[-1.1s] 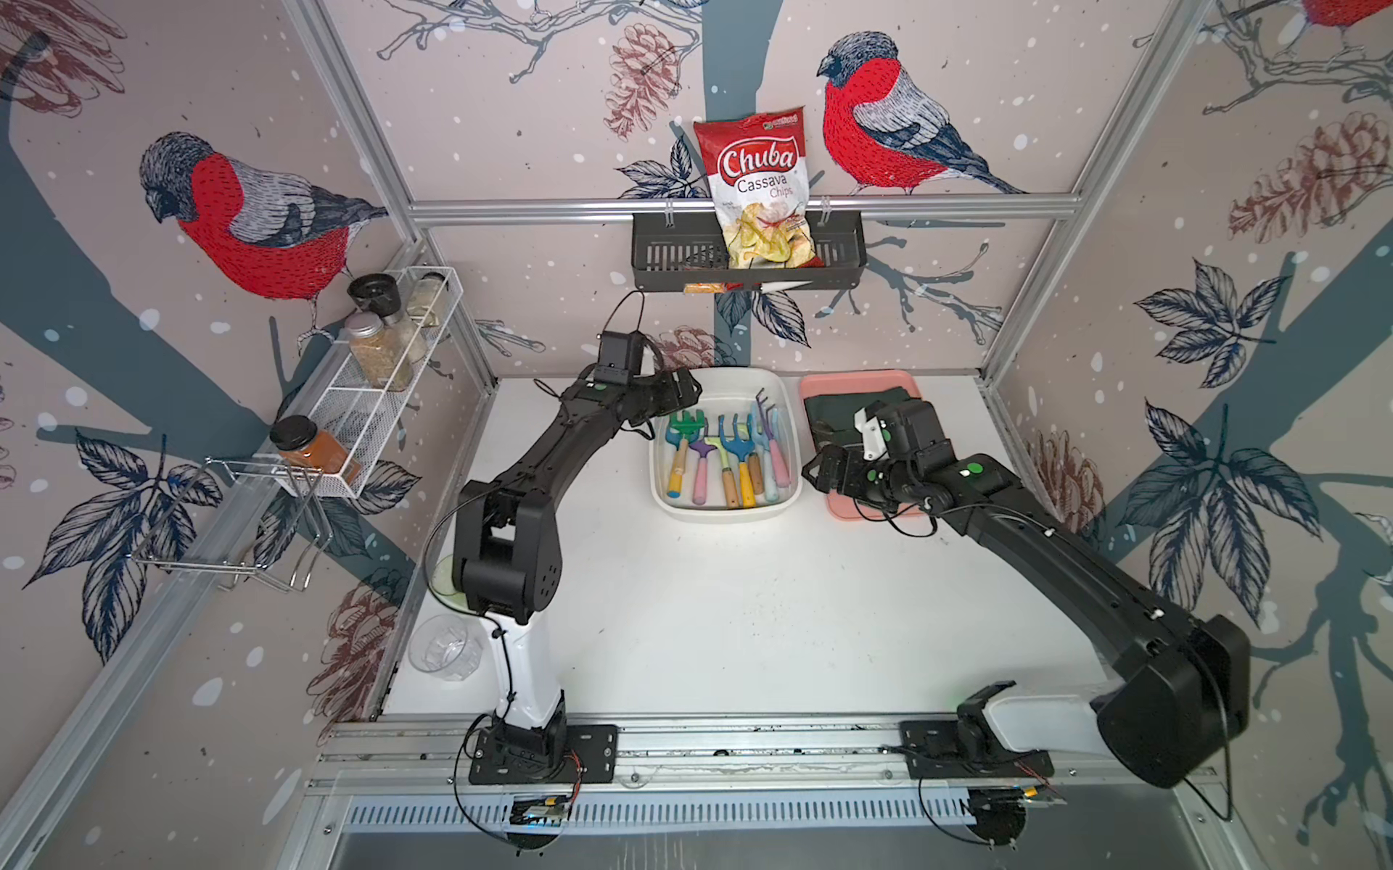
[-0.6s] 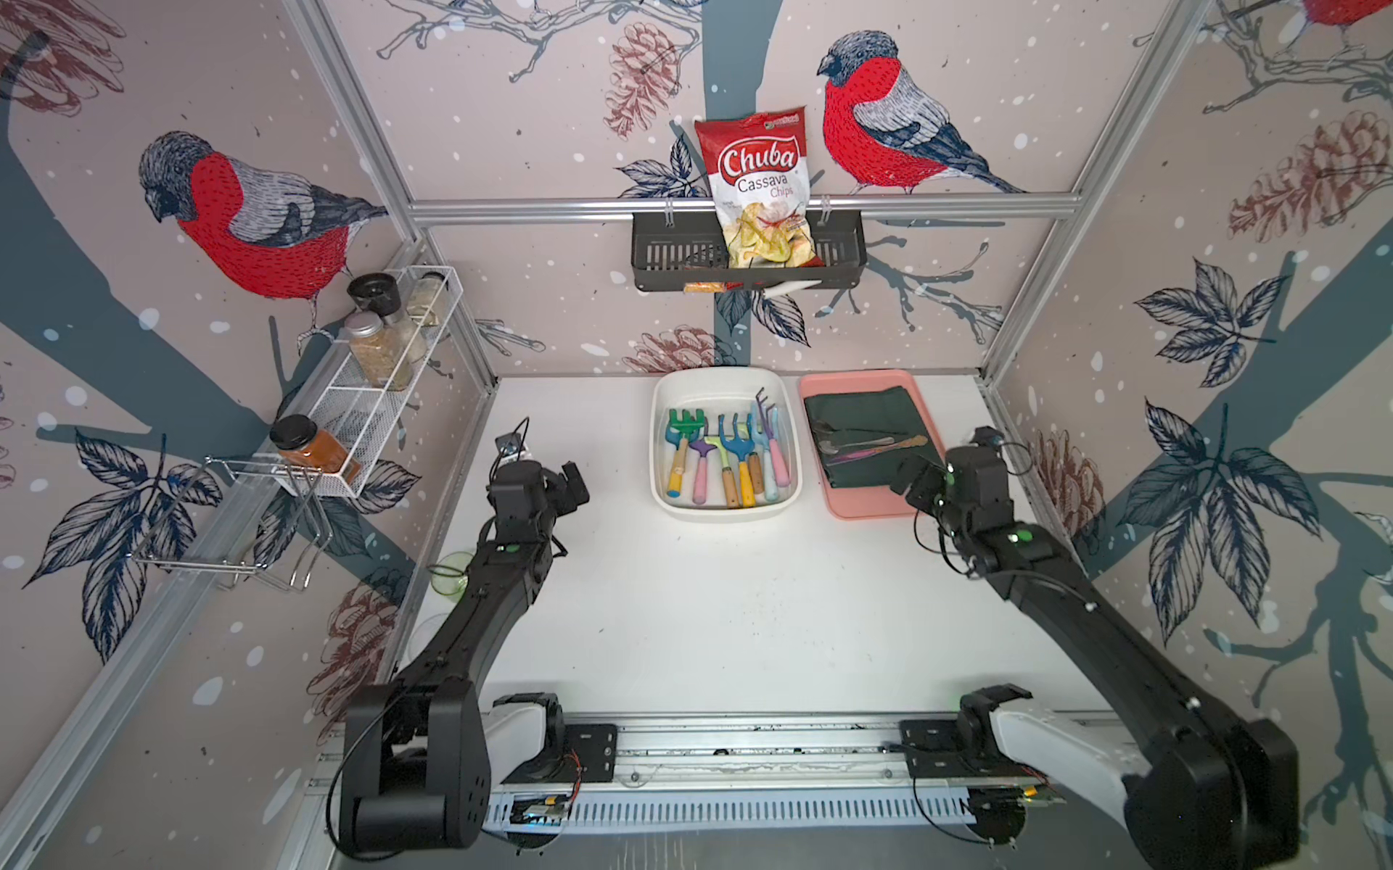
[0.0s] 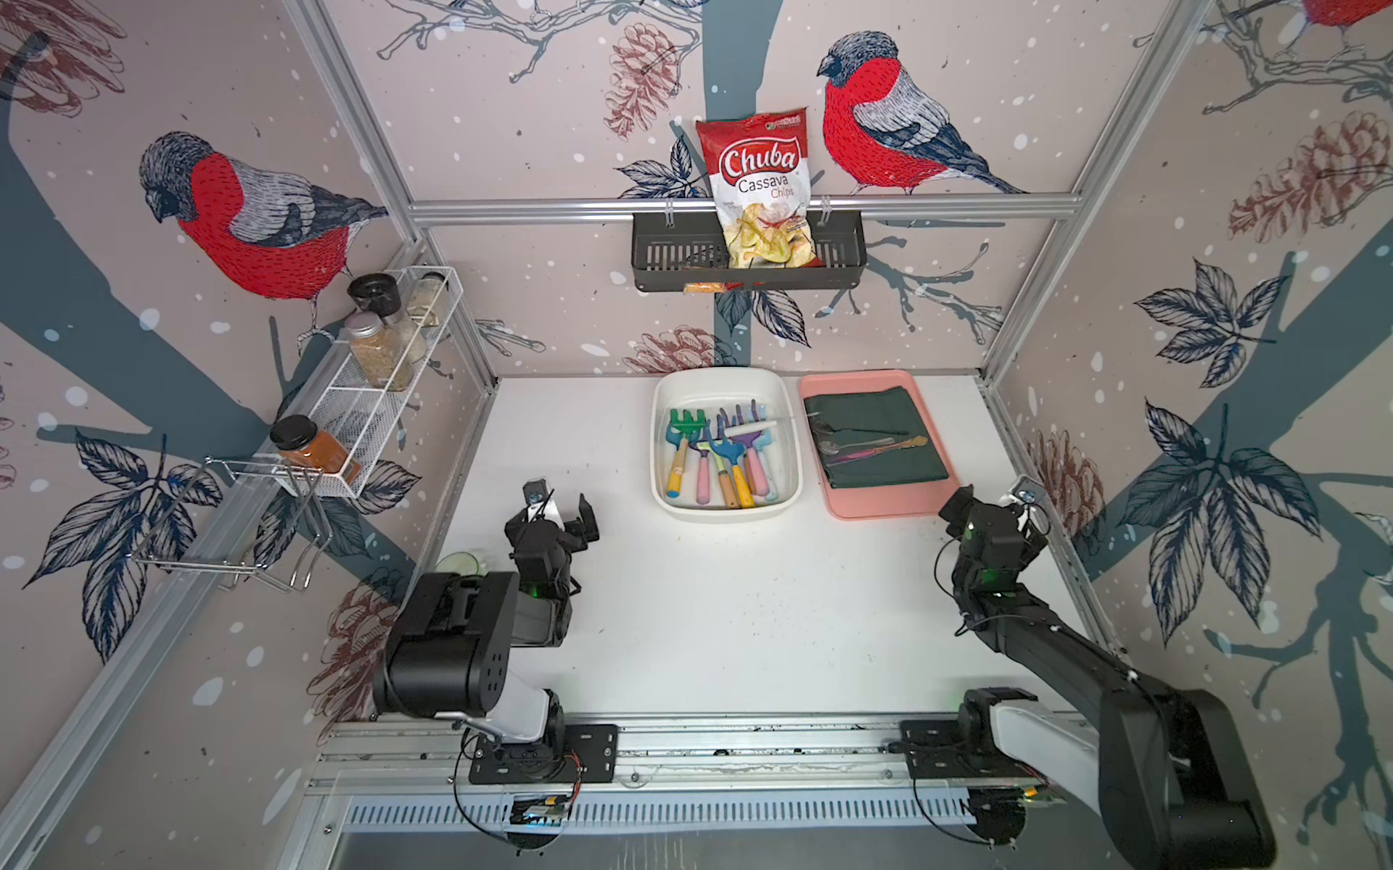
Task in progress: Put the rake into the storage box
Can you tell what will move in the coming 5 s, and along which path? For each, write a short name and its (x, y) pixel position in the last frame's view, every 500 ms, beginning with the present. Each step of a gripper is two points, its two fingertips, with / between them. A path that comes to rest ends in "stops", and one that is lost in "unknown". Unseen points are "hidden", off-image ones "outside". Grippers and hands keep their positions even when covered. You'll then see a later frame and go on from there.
robot's left gripper: (529, 510)/(581, 499) (533, 494)/(586, 487) (533, 494)/(586, 486) (533, 494)/(586, 486) (533, 494)/(586, 486) (533, 493)/(586, 485) (567, 389)/(621, 390) (584, 439)/(635, 442) (587, 462)/(635, 460) stops
robot's right gripper: (970, 488)/(1025, 520) (947, 476)/(1001, 501) (946, 468)/(1000, 492) (947, 488)/(1002, 510) (943, 480)/(998, 501) (942, 480)/(997, 500) (911, 404)/(966, 422) (771, 412)/(806, 447) (749, 421)/(768, 456) (745, 415)/(759, 446) (754, 417)/(765, 441)

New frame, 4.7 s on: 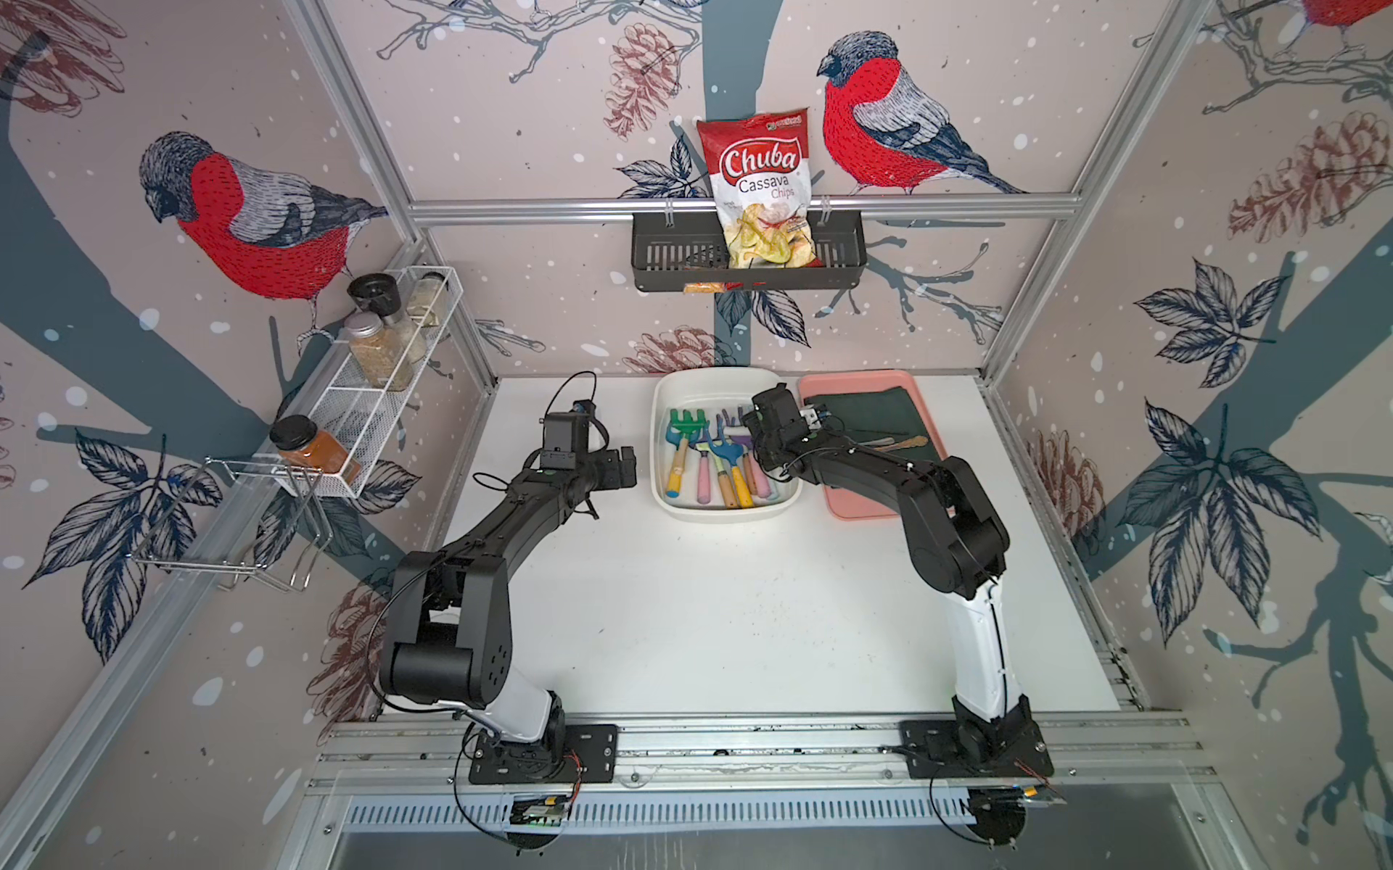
knife with dark handle: (775, 428) (775, 428) (775, 428) (778, 427) hidden hidden (858, 389) (856, 403) stops
robot's left gripper: (586, 465)/(634, 461) (587, 468)/(635, 464) (589, 472)/(635, 467) (589, 467)/(635, 462) (590, 467)/(636, 462) (590, 468)/(636, 462) (591, 472)/(637, 465) (592, 480)/(638, 473) (591, 480)/(636, 472) (554, 475)/(603, 461) (501, 520)/(554, 498)
robot's right gripper: (750, 415)/(763, 444) (754, 416)/(764, 438) (755, 419)/(760, 431) (759, 419)/(763, 428) (759, 405)/(763, 414) (800, 367)/(803, 377) (857, 377)/(860, 386) (851, 397)/(853, 405) (851, 388)/(857, 412) (860, 368)/(880, 409) (923, 456)/(973, 483)

